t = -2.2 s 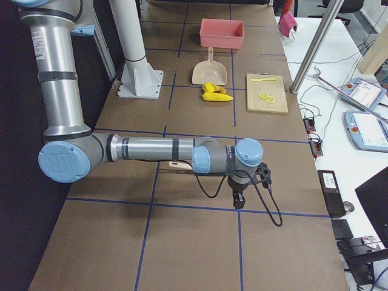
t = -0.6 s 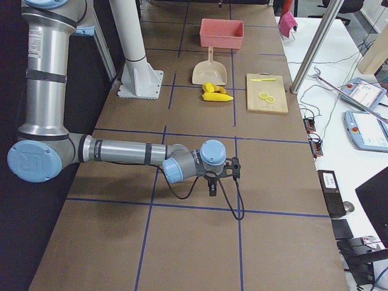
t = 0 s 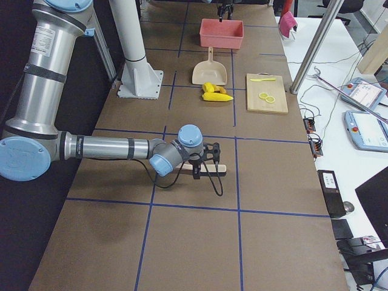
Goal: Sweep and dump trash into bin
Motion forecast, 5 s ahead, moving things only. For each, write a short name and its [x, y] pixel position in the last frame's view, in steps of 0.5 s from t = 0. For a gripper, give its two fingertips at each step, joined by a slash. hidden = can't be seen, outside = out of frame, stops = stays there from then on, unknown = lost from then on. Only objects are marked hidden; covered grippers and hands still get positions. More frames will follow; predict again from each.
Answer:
beige hand brush with black bristles: [200, 169] [200, 169] [200, 168] [202, 157] [204, 147] [206, 133] [207, 121] [206, 114] [206, 110] [205, 107] [204, 105]
robot's left gripper: [229, 22]/[221, 24] [229, 31]/[220, 32] [229, 35]/[220, 37] [229, 38]/[219, 40] [227, 42]/[215, 42] [220, 53]/[207, 53] [215, 57]/[203, 57] [214, 59]/[203, 59] [213, 60]/[207, 60] [217, 59]/[213, 59] [220, 58]/[216, 59]
robot's right gripper: [198, 156]/[197, 174] [187, 155]/[186, 171] [185, 161]/[183, 176] [185, 166]/[185, 171] [188, 148]/[188, 152] [192, 131]/[192, 136] [192, 122]/[192, 126] [191, 111]/[191, 115] [191, 105]/[191, 109] [190, 100]/[189, 103] [188, 98]/[188, 102]

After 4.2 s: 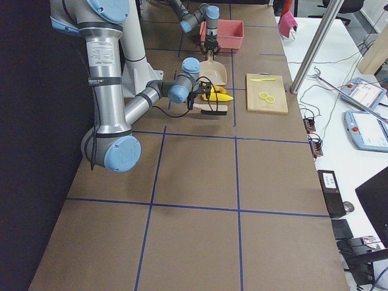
beige hand brush with black bristles: [206, 109] [204, 106] [203, 104] [203, 103] [204, 103] [204, 102] [205, 101] [207, 99] [208, 97] [209, 93] [211, 90]
beige dustpan: [210, 70] [212, 70] [215, 70] [215, 70] [214, 70] [213, 70] [214, 72] [215, 75] [216, 77] [217, 79] [217, 81]
yellow corn cob: [217, 97] [217, 97] [217, 97] [217, 97] [217, 97] [217, 97] [218, 96] [218, 95] [219, 94] [221, 89] [223, 84]
robot's left gripper: [214, 60]/[210, 60] [219, 58]/[215, 59] [220, 58]/[216, 59] [220, 60]/[216, 60] [219, 59]/[215, 59] [217, 58]/[213, 58] [215, 58]/[211, 58] [216, 59]/[211, 58] [217, 62]/[213, 62] [217, 68]/[213, 68] [217, 72]/[213, 72]
robot's right gripper: [191, 103]/[190, 107] [189, 98]/[189, 102] [188, 98]/[188, 102] [190, 98]/[189, 101] [191, 98]/[190, 101] [191, 98]/[190, 102] [191, 99]/[190, 102] [191, 99]/[190, 102] [193, 96]/[193, 99] [195, 90]/[195, 93] [196, 86]/[196, 89]

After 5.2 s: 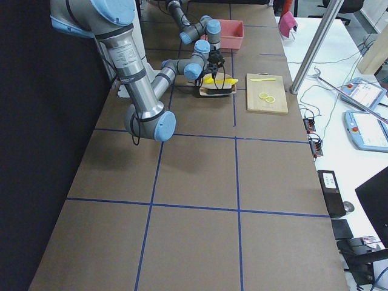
beige hand brush with black bristles: [212, 89] [218, 93] [225, 98] [229, 102] [230, 105] stops
beige dustpan: [218, 82] [227, 66] [236, 50] [241, 35] [241, 22] [240, 8] [240, 5] [240, 5] [242, 7] [239, 14] [222, 35]
yellow corn cob: [224, 82] [232, 66] [241, 49] [245, 34] [245, 20] [245, 6] [235, 24] hidden hidden hidden hidden
small yellow toy vegetable: [209, 79] [217, 65] [225, 51] [230, 37] [232, 21] [233, 6] [232, 7] [230, 14] [227, 27] [226, 35] [226, 35]
orange-brown toy food piece: hidden hidden hidden hidden hidden hidden [239, 9] [238, 16] [235, 28] [233, 36] [233, 36]
robot's left gripper: [218, 73]/[213, 73] [221, 71]/[217, 71] [228, 56]/[223, 57] [237, 27]/[233, 28] [241, 5]/[237, 6] outside outside outside outside [246, 0]/[241, 1] [226, 31]/[221, 31]
robot's right gripper: [198, 85]/[197, 88] [203, 83]/[202, 86] [208, 90]/[208, 94] [212, 100]/[211, 104] [214, 104]/[213, 108] stops

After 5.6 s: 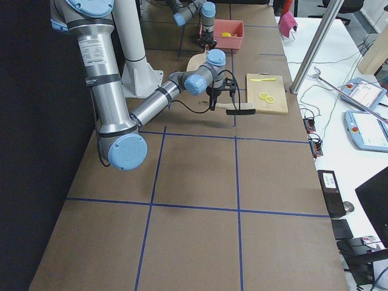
beige hand brush with black bristles: [229, 107] [229, 107] [228, 107] [228, 108] [228, 111] [219, 126] [207, 144] [202, 151] [197, 159] [194, 162] [194, 162]
beige dustpan: [202, 62] [204, 65] [206, 69] stops
robot's left gripper: [211, 51]/[206, 51] [209, 57]/[205, 57] [210, 60]/[206, 60] [214, 58]/[206, 59] [224, 47]/[211, 49] [237, 27]/[225, 31] [243, 18]/[232, 22] [244, 17]/[234, 21] [244, 18]/[234, 22] [244, 17]/[233, 22] [246, 12]/[235, 17]
robot's right gripper: [213, 106]/[213, 110] [213, 106]/[213, 110] [213, 106]/[212, 110] [213, 106]/[212, 110] [213, 108]/[212, 112] [203, 124]/[202, 128] [185, 148]/[184, 153] [178, 159]/[177, 164] [178, 159]/[177, 163] [184, 148]/[182, 163] [193, 149]/[188, 166]

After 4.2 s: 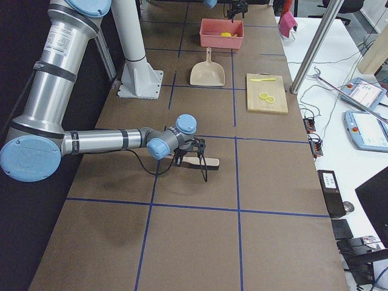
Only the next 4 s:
robot's left gripper: [244, 18]/[234, 22] [244, 17]/[233, 21] [246, 8]/[236, 14] [242, 2]/[237, 8] [239, 1]/[236, 7] [236, 1]/[234, 6] [234, 0]/[233, 5] stops
robot's right gripper: [179, 156]/[178, 164] [188, 145]/[184, 162] [196, 156]/[191, 174] [202, 165]/[198, 185] [207, 178]/[205, 199] [215, 185]/[214, 207] [218, 185]/[217, 207] stops

